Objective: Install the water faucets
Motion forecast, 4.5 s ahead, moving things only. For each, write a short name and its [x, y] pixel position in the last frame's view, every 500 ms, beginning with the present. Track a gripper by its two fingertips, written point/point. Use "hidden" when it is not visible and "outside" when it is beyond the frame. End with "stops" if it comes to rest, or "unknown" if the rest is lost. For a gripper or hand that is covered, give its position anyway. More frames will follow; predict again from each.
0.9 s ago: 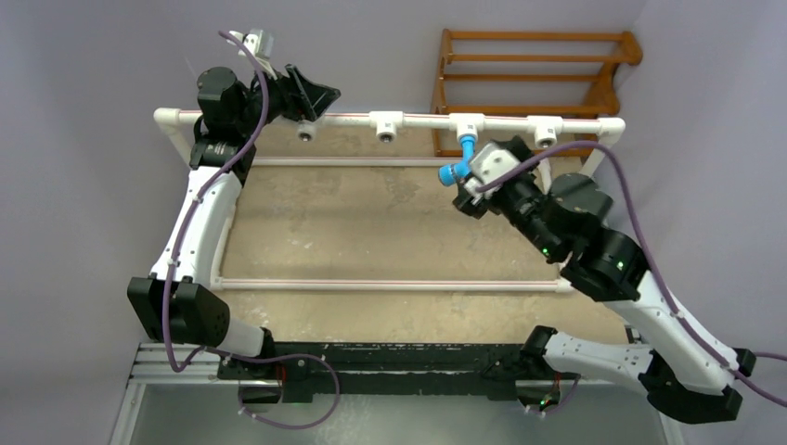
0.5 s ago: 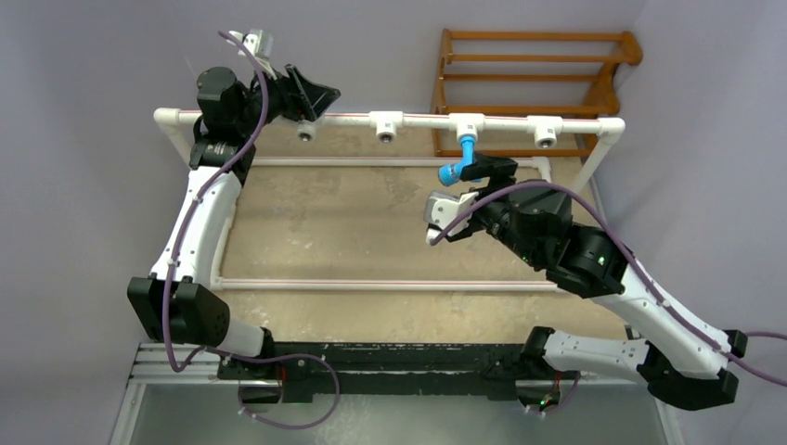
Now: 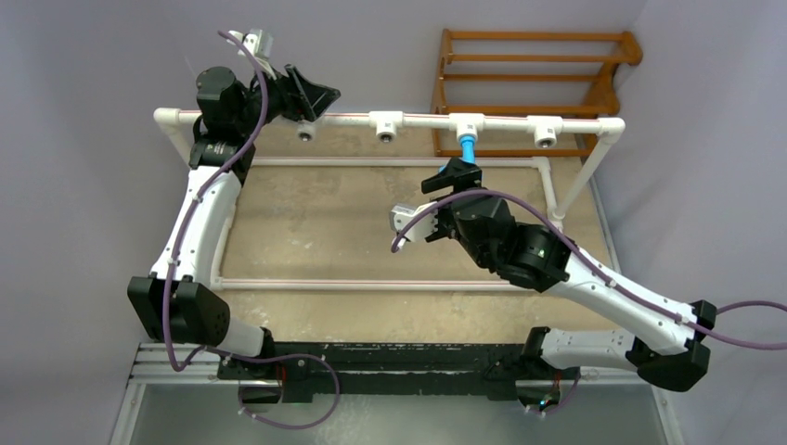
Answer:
robot's left gripper: [317, 88]/[338, 93] [318, 88]/[338, 93] [318, 88]/[338, 93] [318, 88]/[338, 93] [317, 88]/[338, 93] [317, 88]/[337, 95] [314, 88]/[334, 94] [301, 122]/[320, 142] [320, 220]/[335, 224] unknown
robot's right gripper: [451, 189]/[452, 158] [450, 178]/[451, 160] [442, 179]/[452, 162] [433, 187]/[463, 155] [454, 189]/[496, 158] [476, 203]/[516, 192] [448, 245]/[481, 243] [436, 253]/[469, 259] [442, 246]/[474, 257] unknown

